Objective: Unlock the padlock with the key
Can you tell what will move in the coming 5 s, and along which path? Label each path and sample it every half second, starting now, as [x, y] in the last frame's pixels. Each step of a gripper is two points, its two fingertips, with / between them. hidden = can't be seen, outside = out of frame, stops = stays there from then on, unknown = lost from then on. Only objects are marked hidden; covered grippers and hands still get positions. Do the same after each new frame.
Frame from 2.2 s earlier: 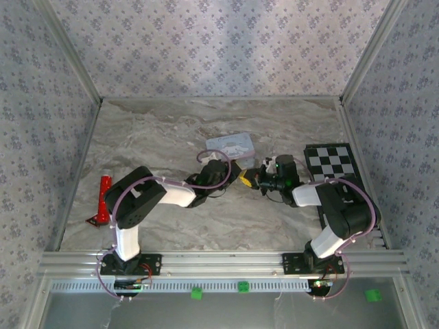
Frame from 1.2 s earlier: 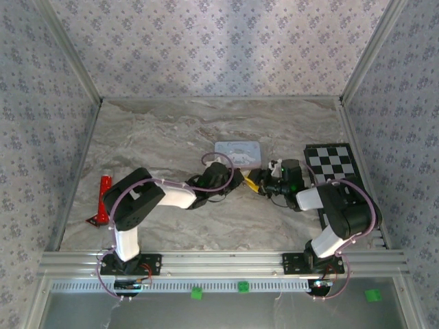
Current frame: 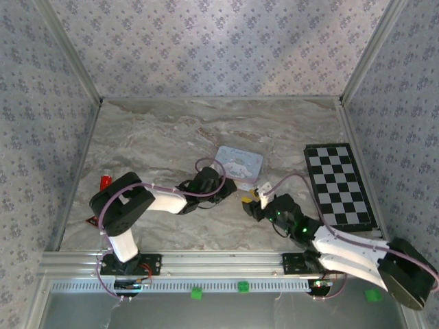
light blue tin box: [238, 167] [236, 168] [235, 168] [234, 168] [233, 168] [233, 168] [236, 166] [241, 164] [252, 155] [256, 154] [258, 153]
robot's left gripper: [234, 187]/[236, 186] [228, 188]/[230, 187] [227, 189]/[229, 187] [226, 188]/[228, 187] [226, 188]/[227, 186] [226, 187]/[227, 186] [229, 184]/[230, 182] [235, 185]/[236, 183] [227, 186]/[235, 180] [229, 156]/[244, 154] [228, 152]/[245, 153]
robot's right gripper: [243, 198]/[250, 192] [231, 203]/[237, 195] [226, 200]/[231, 194] [226, 195]/[230, 191] [227, 194]/[230, 190] [227, 193]/[228, 192] [231, 190]/[231, 190] [237, 191]/[237, 191] [251, 188]/[251, 188] [256, 187]/[256, 187] [258, 186]/[258, 186]

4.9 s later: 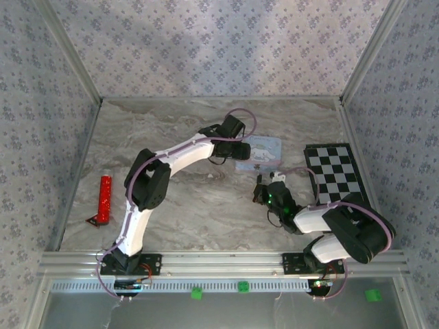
small black padlock with key: [259, 178] [261, 177] [257, 180] [257, 181] [256, 180] [255, 179] [257, 179] [262, 178] [266, 176] [270, 176] [273, 176]
robot's left gripper: [228, 153]/[245, 154] [228, 154]/[243, 154] [227, 158]/[242, 157] [226, 161]/[241, 159] [226, 161]/[241, 159] [225, 162]/[240, 160] [224, 162]/[239, 160] [226, 163]/[241, 161] [232, 167]/[246, 165] [231, 167]/[246, 165] [227, 168]/[242, 165]
robot's right gripper: [257, 186]/[258, 186] [260, 185]/[260, 185] [261, 183]/[266, 185] [261, 177]/[268, 181] [254, 176]/[260, 178] [253, 177]/[258, 178] [254, 178]/[257, 178] [258, 179]/[260, 179] [265, 176]/[266, 177] [267, 174]/[268, 176] [269, 173]/[270, 174]

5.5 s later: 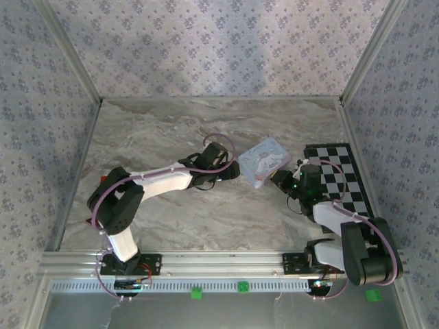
light blue tin box: [264, 162] [266, 162] [256, 156] stops
small black padlock with key: [276, 176] [280, 177] [262, 174] [260, 174] [264, 174] [268, 175] [269, 174] [270, 173] [270, 177] [260, 194] [241, 197]
robot's left gripper: [221, 173]/[236, 170] [222, 174]/[238, 172] [222, 172]/[237, 169] [223, 163]/[239, 160] [231, 158]/[246, 154] [232, 161]/[246, 157] [231, 162]/[245, 157] [230, 162]/[244, 157] [212, 163]/[230, 159] [166, 176]/[188, 176] [151, 183]/[174, 184]
robot's right gripper: [274, 175]/[275, 176] [278, 179]/[279, 180] [255, 174]/[256, 175] [262, 173]/[263, 174] [264, 176]/[265, 177] [267, 173]/[268, 174] [266, 171]/[267, 172] [270, 170]/[270, 172] [268, 175]/[269, 175] [259, 192]/[261, 192] [241, 196]/[243, 196]

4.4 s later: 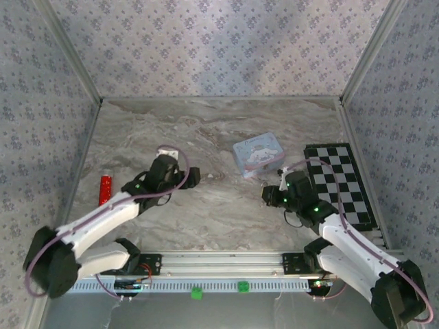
small black padlock with key: [265, 193] [247, 197] [225, 197] [221, 201] [220, 205] [226, 207] stops
robot's left gripper: [175, 172]/[196, 171] [152, 183]/[176, 184] [148, 182]/[172, 183] [146, 183]/[170, 184] [145, 184]/[169, 184] [141, 183]/[166, 182] [134, 181]/[159, 176] [100, 189]/[124, 173] [103, 187]/[127, 176] [118, 163]/[143, 159] [116, 155]/[140, 150]
robot's right gripper: [263, 191]/[265, 191] [246, 197]/[248, 196] [225, 197]/[227, 197] [218, 204]/[220, 204] [219, 206]/[223, 205] [232, 193]/[244, 190] [284, 175]/[304, 175] [295, 181]/[314, 187] [293, 178]/[310, 185] [296, 179]/[315, 187] [309, 168]/[331, 177]

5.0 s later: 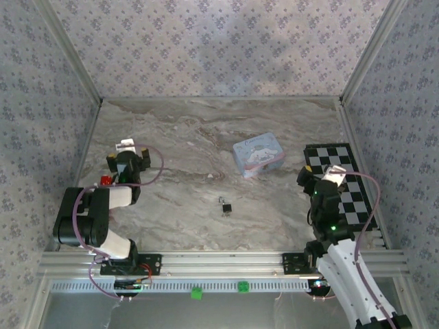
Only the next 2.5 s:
robot's right gripper: [309, 168]/[332, 177] [309, 167]/[334, 175] [300, 161]/[325, 164] [294, 159]/[318, 160] [298, 155]/[321, 158] [298, 155]/[321, 158]

